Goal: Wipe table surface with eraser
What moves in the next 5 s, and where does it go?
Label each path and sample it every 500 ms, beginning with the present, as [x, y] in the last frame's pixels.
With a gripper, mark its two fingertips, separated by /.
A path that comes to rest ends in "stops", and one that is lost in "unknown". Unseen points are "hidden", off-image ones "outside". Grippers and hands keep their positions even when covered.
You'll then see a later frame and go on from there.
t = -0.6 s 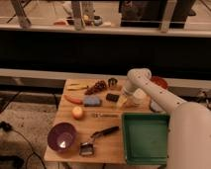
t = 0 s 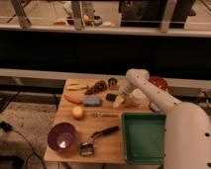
black eraser: [113, 98] [114, 98] [114, 99] [115, 100] [116, 101] [117, 102] [117, 103] [118, 103] [119, 104] [120, 105] [121, 105]
robot's right gripper: [114, 105]/[118, 91] [115, 102]/[118, 94] [117, 99]/[117, 98] [117, 102]/[119, 98] [119, 101]/[120, 100] [120, 101]/[120, 100] [121, 102]/[121, 101] [123, 102]/[123, 101] [124, 102]/[124, 101] [125, 103]/[125, 102] [127, 103]/[127, 102]

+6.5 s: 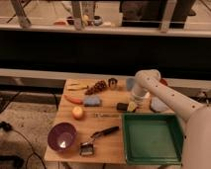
black eraser: [123, 107] [122, 106] [118, 105] [118, 104] [118, 103] [120, 99] [117, 96] [111, 98] [111, 101] [114, 105] [117, 105]
robot's right gripper: [129, 105]/[129, 104] [128, 104]/[128, 103] [124, 103]/[124, 102] [122, 103]/[122, 102] [123, 101]/[123, 100] [126, 97]/[126, 96] [121, 94]/[122, 93] [114, 95]/[114, 94] [115, 99]/[115, 98] [119, 103]/[119, 102] [121, 104]/[122, 103]

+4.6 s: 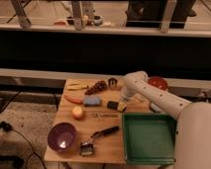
black eraser: [114, 106] [118, 104] [121, 103] [121, 101] [118, 98] [114, 99] [113, 102] [114, 104] [119, 104] [121, 101] [120, 98]
robot's right gripper: [119, 104]/[119, 103] [122, 104]/[122, 103] [128, 103]/[128, 102] [126, 99]/[126, 98] [123, 96]/[123, 95] [118, 96]/[118, 95] [118, 100]/[118, 99] [119, 103]/[119, 102] [126, 103]/[126, 102] [127, 100]/[127, 99] [127, 96]/[127, 95]

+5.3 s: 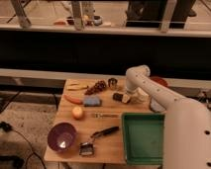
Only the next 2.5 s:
black eraser: [119, 97] [114, 99] [114, 100] stops
robot's right gripper: [124, 96]/[124, 95] [119, 97]/[119, 96] [120, 100]/[120, 99] [119, 99]/[120, 98] [120, 102]/[121, 96] [118, 107]/[121, 92]

